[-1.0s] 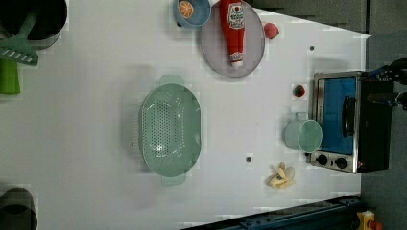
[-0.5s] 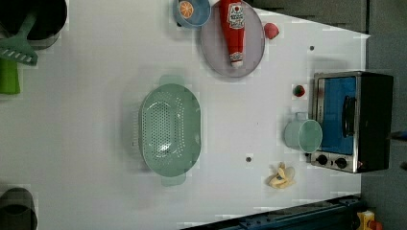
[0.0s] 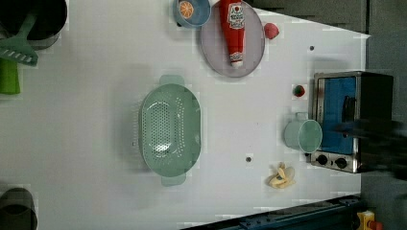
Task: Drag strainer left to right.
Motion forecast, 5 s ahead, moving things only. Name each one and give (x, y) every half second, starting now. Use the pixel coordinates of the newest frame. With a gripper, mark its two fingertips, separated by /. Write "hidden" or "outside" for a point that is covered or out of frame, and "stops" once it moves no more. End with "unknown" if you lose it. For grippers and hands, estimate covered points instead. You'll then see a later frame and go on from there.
green oval strainer: (169, 130) (169, 130) (169, 130) (169, 130) (172, 133) (172, 133) (194, 128) (216, 123) (238, 122) (254, 122) (265, 121)
black robot gripper: (333, 128)/(351, 161) (195, 157)/(221, 184) (176, 135)/(189, 171) (166, 129)/(173, 161) (165, 133)/(171, 163) (177, 123)/(181, 153) (200, 117)/(202, 147) (220, 111)/(222, 139) (242, 109)/(244, 137) (257, 109)/(260, 136) (267, 110)/(270, 135)

